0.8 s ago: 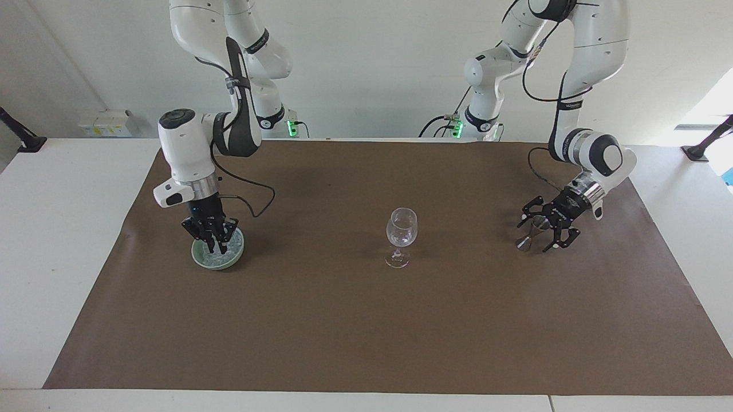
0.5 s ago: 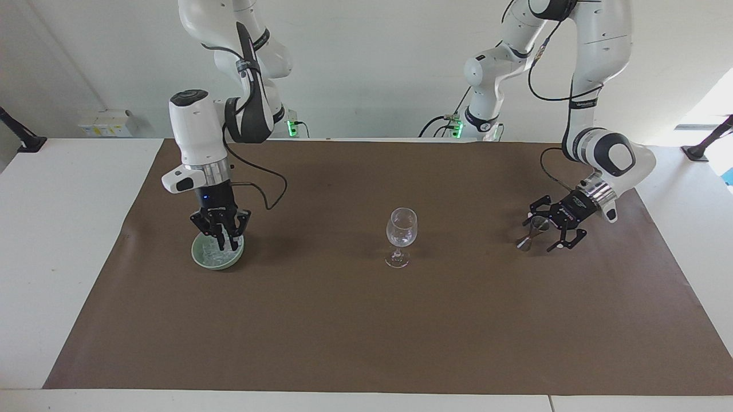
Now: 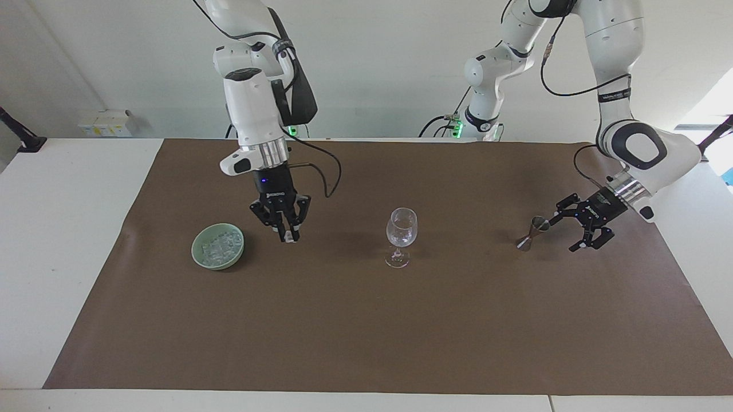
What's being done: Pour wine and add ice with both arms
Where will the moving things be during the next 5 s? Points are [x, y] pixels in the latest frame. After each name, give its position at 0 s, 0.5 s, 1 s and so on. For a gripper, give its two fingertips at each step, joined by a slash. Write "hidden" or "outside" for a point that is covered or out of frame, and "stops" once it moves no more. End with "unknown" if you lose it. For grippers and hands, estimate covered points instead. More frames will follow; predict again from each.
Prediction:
clear ice cube: [289, 237] [361, 214] [390, 197] [396, 198] [400, 201] [404, 213] [402, 217] [399, 233] stops
robot's left gripper: [571, 250]/[550, 226] [611, 241]/[594, 219] [635, 226]/[625, 208] [627, 198]/[635, 185] [589, 167]/[621, 163] [566, 141]/[606, 140] [567, 137]/[607, 135] [560, 142]/[599, 142] [556, 136]/[595, 136] stops
robot's right gripper: [282, 241]/[292, 240] [357, 219]/[367, 217] [389, 199]/[399, 197] [393, 202]/[402, 200] [397, 205]/[407, 203] [401, 220]/[411, 219] [400, 222]/[409, 220] [392, 223]/[412, 220] [389, 222]/[414, 218] [375, 215]/[410, 209] [318, 202]/[356, 200]

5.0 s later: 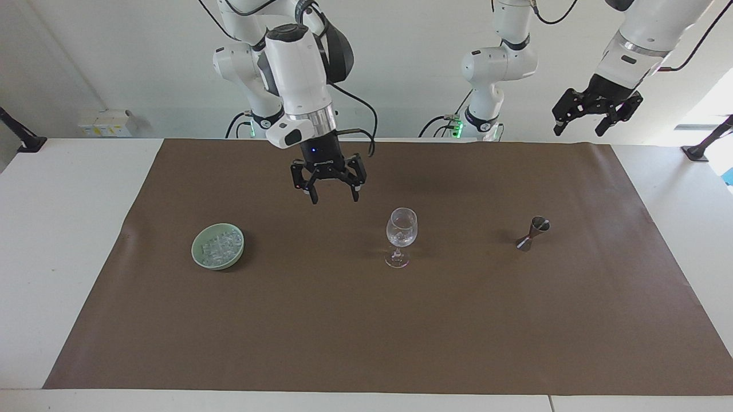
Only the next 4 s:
robot's right gripper: [315, 201]/[353, 199] [265, 172]/[303, 173] [240, 175]/[280, 174] [211, 165]/[252, 163] [191, 160]/[231, 158] [198, 157]/[238, 154] [186, 154]/[228, 151] [189, 158]/[230, 156] [191, 158]/[231, 156]

